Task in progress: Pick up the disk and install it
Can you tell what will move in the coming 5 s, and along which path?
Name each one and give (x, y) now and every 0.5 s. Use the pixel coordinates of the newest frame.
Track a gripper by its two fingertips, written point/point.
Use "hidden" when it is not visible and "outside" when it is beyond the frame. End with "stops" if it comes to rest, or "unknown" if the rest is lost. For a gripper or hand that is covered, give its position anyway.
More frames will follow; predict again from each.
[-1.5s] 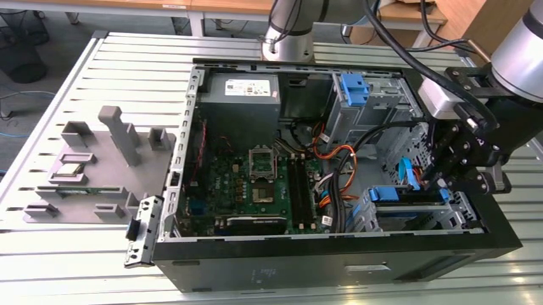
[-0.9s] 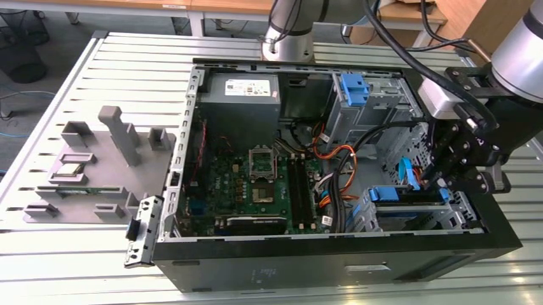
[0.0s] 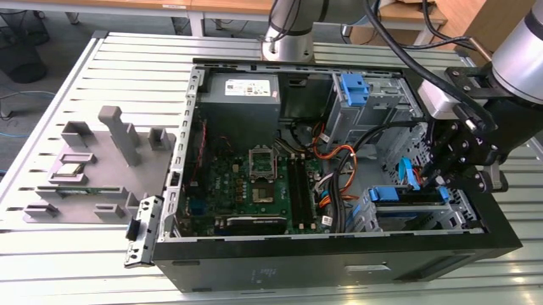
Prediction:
robot gripper: (420, 182)/(423, 186) (420, 182)/(422, 186) (419, 182)/(422, 186) (419, 182)/(422, 186) (419, 182)/(422, 186) (420, 180)/(423, 185) (423, 177)/(425, 182) (425, 174)/(428, 179) (426, 172)/(429, 179) (428, 166)/(435, 180) (428, 165)/(436, 180)

